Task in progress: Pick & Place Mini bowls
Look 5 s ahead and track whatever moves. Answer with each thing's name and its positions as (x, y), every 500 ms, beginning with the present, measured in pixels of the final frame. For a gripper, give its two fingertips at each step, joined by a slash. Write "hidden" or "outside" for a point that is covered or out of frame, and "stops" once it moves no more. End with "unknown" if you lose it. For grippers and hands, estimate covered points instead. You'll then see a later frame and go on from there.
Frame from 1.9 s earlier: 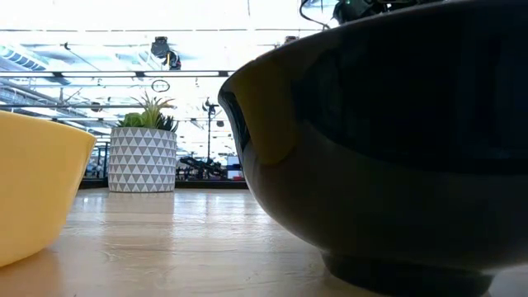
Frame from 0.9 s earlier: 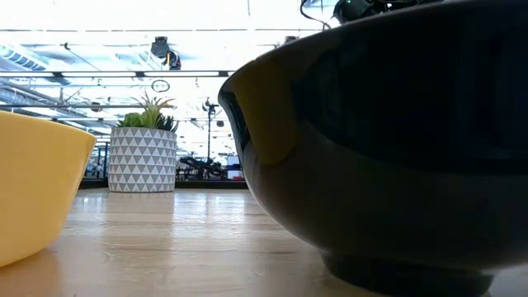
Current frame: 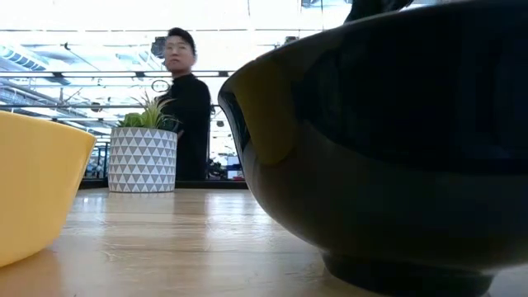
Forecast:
black bowl: (404, 148) (404, 148) (404, 148) (394, 148) (383, 147) (327, 148) (314, 139) (338, 81) (355, 51) (383, 67) (387, 82)
robot's right gripper: (329, 43)/(330, 48) (369, 18)/(357, 34) (517, 5)/(436, 34) outside/(506, 88) outside/(432, 140) (429, 165)/(425, 163) (373, 143)/(372, 142) (358, 74)/(358, 74) (357, 33)/(357, 33) (379, 63)/(379, 63) (382, 70)/(382, 70)

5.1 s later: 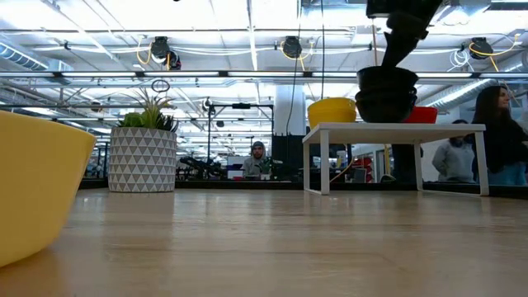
black bowl: (387, 84) (384, 95) stops
robot's right gripper: (380, 74)/(380, 74) (377, 85)/(377, 85) (377, 85)/(377, 85) (376, 61)/(377, 60) (418, 42)/(415, 51) outside outside outside outside (389, 48)/(389, 48) (358, 34)/(358, 34)

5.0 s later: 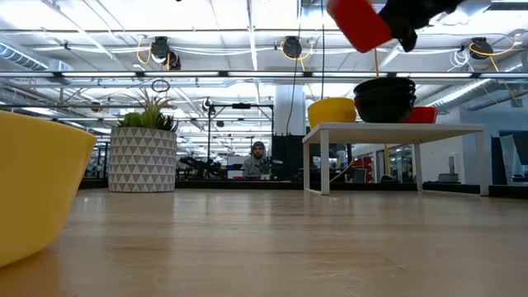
red bowl: (360, 20) (376, 43) (386, 69) (389, 71) (387, 71) (389, 78) (391, 74) (403, 80) (409, 88) (406, 94) (408, 99)
robot's left gripper: outside outside (216, 0)/outside (216, 1)/outside (216, 1)/outside (210, 6)/outside (201, 13)/(198, 3) (189, 46)/(184, 39) (187, 52)/(181, 45) stops
robot's right gripper: (358, 34)/(358, 34) (384, 37)/(384, 37) (400, 75)/(400, 75) (395, 69)/(395, 69) (401, 69)/(401, 69) (405, 75)/(405, 75) (410, 70)/(410, 70) (427, 73)/(427, 73) (432, 81)/(432, 81) (426, 90)/(427, 90) (423, 89)/(431, 87)

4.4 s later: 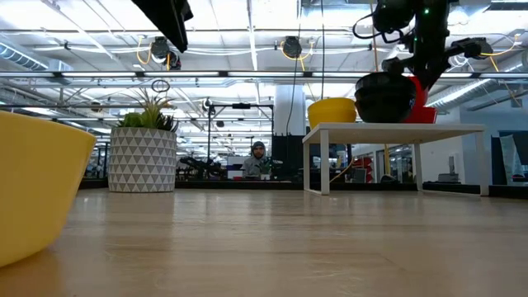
red bowl: (406, 93) (408, 98) (409, 102) stops
yellow bowl: (0, 188) (0, 188) (0, 188) (0, 188) (0, 188) (3, 186) (5, 186) (4, 186) (1, 186) (59, 106) (220, 134)
robot's left gripper: (186, 52)/(181, 46) (186, 52)/(180, 46) (185, 52)/(180, 45) (105, 79)/(101, 64) (26, 108)/(24, 83) outside outside outside outside (56, 164)/(56, 164) (237, 147)/(237, 147)
robot's right gripper: (426, 89)/(427, 89) (423, 91)/(430, 89) (402, 70)/(412, 69) (366, 41)/(372, 43) (359, 25)/(363, 28) (355, 26)/(358, 29) (351, 24)/(354, 27) (352, 24)/(355, 27) (352, 25)/(355, 28) (352, 25)/(356, 28) (349, 19)/(349, 23)

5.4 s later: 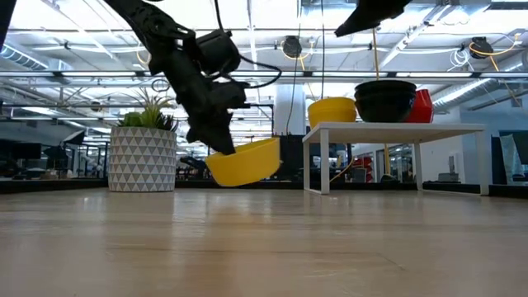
yellow bowl: (243, 163) (238, 173) (238, 176) (238, 180) (238, 182) (237, 182) (242, 179) (264, 120) (307, 69) (340, 74) (346, 89)
robot's left gripper: (237, 156)/(238, 156) (229, 164)/(230, 163) (225, 145)/(232, 139) (202, 41)/(207, 24) (182, 5)/outside (186, 12)/outside stops
robot's right gripper: (338, 32)/(336, 34) (323, 52)/(320, 53) (319, 57)/(314, 60) (275, 116)/(270, 113) (250, 163)/(246, 157) (248, 186)/(244, 178) (246, 183)/(246, 181) (251, 133)/(251, 133) (298, 47)/(298, 47) (326, 75)/(326, 75) (331, 86)/(331, 86)

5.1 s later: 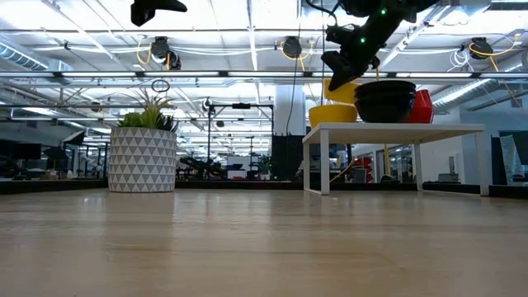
yellow bowl: (346, 92) (342, 94) (332, 104) (331, 106) (333, 108) (334, 109) stops
robot's left gripper: (188, 9)/outside (188, 9)/outside (188, 9)/outside (188, 9)/outside (188, 9)/outside (188, 9)/outside (188, 9)/outside (189, 8)/outside (189, 7)/outside outside outside
robot's right gripper: (331, 88)/(331, 88) (328, 92)/(328, 92) (317, 105)/(317, 105) (317, 108)/(317, 107) (318, 108)/(322, 105) (314, 90)/(321, 87) (323, 50)/(330, 49) (356, 24)/(360, 30) (372, 54)/(374, 62) (385, 70)/(385, 79) (385, 80)/(385, 88)

